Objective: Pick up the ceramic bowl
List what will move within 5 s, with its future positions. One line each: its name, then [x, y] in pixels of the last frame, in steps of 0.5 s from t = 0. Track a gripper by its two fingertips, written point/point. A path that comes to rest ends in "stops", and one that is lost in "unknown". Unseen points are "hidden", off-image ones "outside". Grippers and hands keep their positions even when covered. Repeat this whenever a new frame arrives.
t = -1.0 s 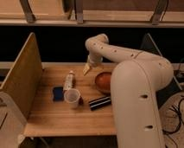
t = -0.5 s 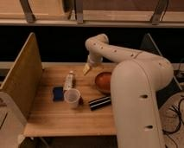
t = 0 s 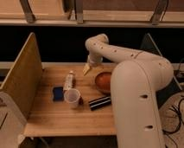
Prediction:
reddish-brown ceramic bowl: [106, 83] [106, 83] [106, 83] [106, 83] [106, 83] [106, 83] [106, 83] [106, 83] [106, 82] [105, 80] [101, 78]
robot's right gripper: [86, 75]/[101, 68] [86, 75]/[101, 68] [86, 75]/[101, 68] [86, 74]/[101, 69] [89, 79]/[105, 78] [89, 79]/[105, 78] [85, 85]/[101, 81] [89, 87]/[98, 85] [94, 86]/[96, 86] [93, 81]/[94, 81] [88, 79]/[89, 79]

